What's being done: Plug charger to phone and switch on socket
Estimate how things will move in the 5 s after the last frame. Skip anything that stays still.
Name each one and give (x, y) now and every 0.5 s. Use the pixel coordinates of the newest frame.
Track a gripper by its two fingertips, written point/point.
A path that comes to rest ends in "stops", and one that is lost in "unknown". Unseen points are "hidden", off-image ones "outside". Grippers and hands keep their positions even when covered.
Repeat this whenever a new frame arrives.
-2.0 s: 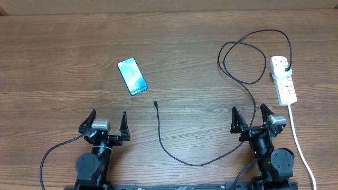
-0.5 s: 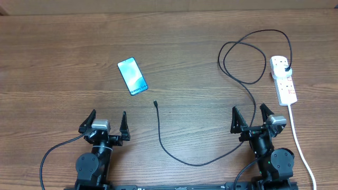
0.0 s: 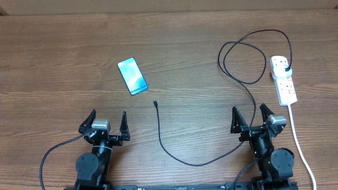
robot's left gripper: (96, 111)/(124, 112) (96, 111)/(124, 112) (96, 111)/(124, 112) (96, 111)/(124, 112) (96, 111)/(124, 112) (94, 116)/(122, 116) (84, 111)/(116, 110) (95, 105)/(125, 102) (131, 108)/(131, 108) (139, 109)/(143, 109) (133, 108)/(158, 104)

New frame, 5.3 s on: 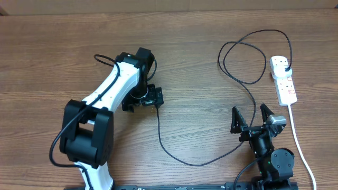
robot's left gripper: (134, 111)/(158, 106) (135, 113)/(159, 109) (136, 117)/(159, 113) (136, 117)/(159, 113) (135, 121)/(158, 116) (139, 80)/(164, 75) (133, 72)/(157, 65) (130, 72)/(155, 66) (128, 69)/(152, 62) (126, 68)/(151, 62) (128, 62)/(153, 55)

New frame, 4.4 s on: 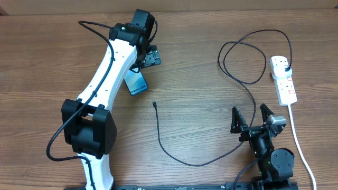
blue-screen smartphone: (133, 76) (133, 76) (133, 76) (133, 76) (136, 82) (142, 92) (144, 94) stops
robot's left gripper: (126, 68)/(151, 62) (128, 64)/(153, 57) (126, 63)/(150, 56) (127, 80)/(148, 73) (129, 88)/(147, 82) (134, 99)/(153, 96) (134, 97)/(156, 93) stops

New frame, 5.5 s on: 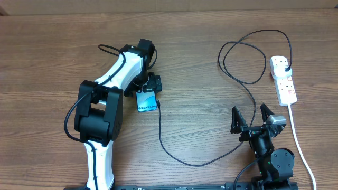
blue-screen smartphone: (146, 94) (146, 94) (146, 94) (146, 94) (150, 92) (155, 90) (157, 86) stops
robot's left gripper: (133, 96)/(156, 92) (134, 94)/(156, 91) (135, 94)/(157, 91) (139, 93)/(154, 91) (140, 96)/(154, 92) (152, 93)/(161, 85) (153, 88)/(162, 83) stops
robot's right gripper: (235, 108)/(261, 105) (235, 108)/(261, 105) (235, 108)/(261, 105) (235, 108)/(261, 105) (235, 108)/(261, 105) (235, 108)/(261, 105) (235, 108)/(261, 105) (231, 110)/(253, 108) (237, 103)/(260, 104) (216, 89)/(236, 93) (197, 96)/(211, 100)

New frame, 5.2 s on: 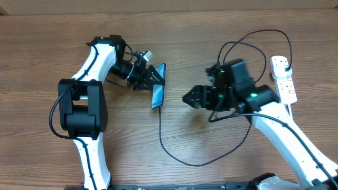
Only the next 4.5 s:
blue-screen smartphone: (159, 86) (161, 86) (162, 86) (164, 87) (183, 95) (191, 99) stops
robot's left gripper: (156, 88)/(164, 83) (160, 89)/(168, 85) (160, 88)/(168, 84) (157, 88)/(170, 84) (150, 86)/(165, 85) (135, 87)/(154, 90) (132, 87)/(151, 91) stops
robot's right gripper: (182, 99)/(198, 100) (156, 99)/(171, 99) (159, 93)/(165, 93) (166, 92)/(166, 92) (192, 103)/(192, 103) stops

